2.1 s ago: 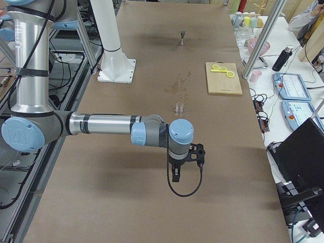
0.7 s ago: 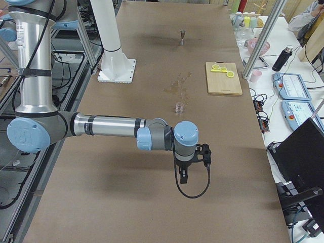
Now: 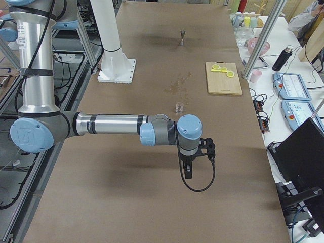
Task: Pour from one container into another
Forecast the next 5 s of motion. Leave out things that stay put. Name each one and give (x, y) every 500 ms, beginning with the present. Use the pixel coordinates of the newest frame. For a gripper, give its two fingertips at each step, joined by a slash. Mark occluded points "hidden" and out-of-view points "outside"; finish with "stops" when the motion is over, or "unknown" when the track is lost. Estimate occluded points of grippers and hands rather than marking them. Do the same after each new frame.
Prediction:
robot's left gripper: outside outside outside outside outside outside (183, 1)/(187, 2) (183, 8)/(185, 11) (179, 13)/(179, 17) (173, 18)/(172, 22) (173, 25)/(171, 29)
robot's right gripper: (185, 157)/(187, 175) (185, 152)/(188, 170) (190, 141)/(196, 157) (191, 133)/(200, 148) (189, 125)/(200, 138) (186, 118)/(199, 130) (182, 113)/(193, 126) (178, 112)/(191, 122) (175, 114)/(188, 122) (171, 114)/(184, 120) (172, 111)/(185, 115)

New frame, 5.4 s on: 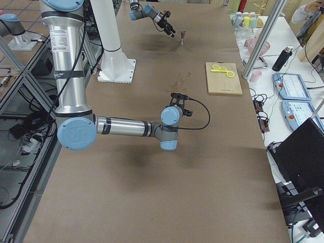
robot's left gripper: (175, 33)/(174, 36) (178, 34)/(177, 38) (182, 34)/(181, 39) (185, 34)/(186, 39) (186, 33)/(187, 38) (186, 33)/(187, 38) (186, 33)/(187, 38) (187, 34)/(187, 38) (186, 34)/(187, 39) (185, 36)/(185, 41) (185, 38)/(185, 41)

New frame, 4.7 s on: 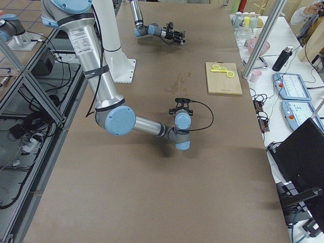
metal jigger: (182, 37) (182, 37) (184, 36) (187, 34) (186, 37) (183, 43) (181, 49) (184, 54) (184, 58) (181, 62) (177, 65)
robot's left gripper: (184, 37)/(185, 41) (185, 38)/(185, 40) (187, 34)/(186, 35) (190, 33)/(190, 35) (188, 42)/(186, 43) (184, 50)/(182, 52) (184, 53)/(182, 54) (189, 58)/(188, 59) (187, 60)/(185, 61) (183, 63)/(181, 64) (180, 68)/(178, 70)
robot's right gripper: (175, 109)/(187, 110) (175, 109)/(188, 109) (174, 108)/(187, 109) (174, 108)/(186, 110) (174, 108)/(185, 110) (175, 108)/(184, 109) (176, 108)/(183, 109) (180, 107)/(187, 107) (186, 105)/(193, 106) (190, 99)/(197, 99) (192, 97)/(199, 96)

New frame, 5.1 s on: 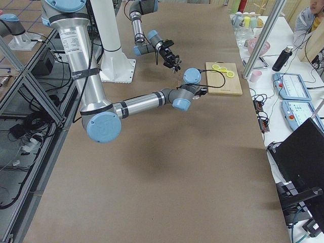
small clear glass cup: (196, 95) (194, 93) (193, 90) (191, 85) (189, 79) (186, 72) (185, 68) (185, 66) stops
robot's right gripper: (192, 96)/(200, 96) (191, 95)/(198, 94) (189, 94)/(197, 93) (185, 87)/(192, 86) (181, 80)/(188, 80) (181, 74)/(188, 74) (182, 69)/(189, 70) stops

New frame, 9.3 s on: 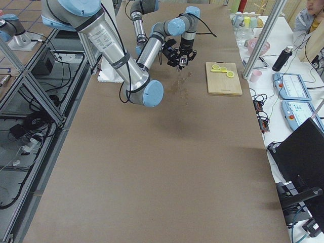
small clear glass cup: (183, 61) (183, 60) (183, 60) (182, 61) (182, 61) (182, 61) (182, 61) (181, 60) (181, 60) (181, 64) (182, 69)
robot's left gripper: (184, 67)/(182, 69) (184, 67)/(182, 68) (184, 67)/(182, 68) (184, 67)/(182, 68) (184, 67)/(182, 68) (184, 67)/(182, 68) (184, 67)/(182, 68) (184, 67)/(182, 68) (184, 66)/(182, 68) (184, 65)/(182, 67) (188, 60)/(186, 62)
robot's right gripper: (179, 64)/(186, 65) (179, 63)/(186, 64) (178, 64)/(185, 65) (178, 64)/(185, 66) (178, 65)/(184, 66) (177, 65)/(184, 66) (177, 64)/(184, 65) (178, 63)/(185, 64) (177, 63)/(184, 64) (176, 68)/(183, 69) (178, 72)/(185, 73)

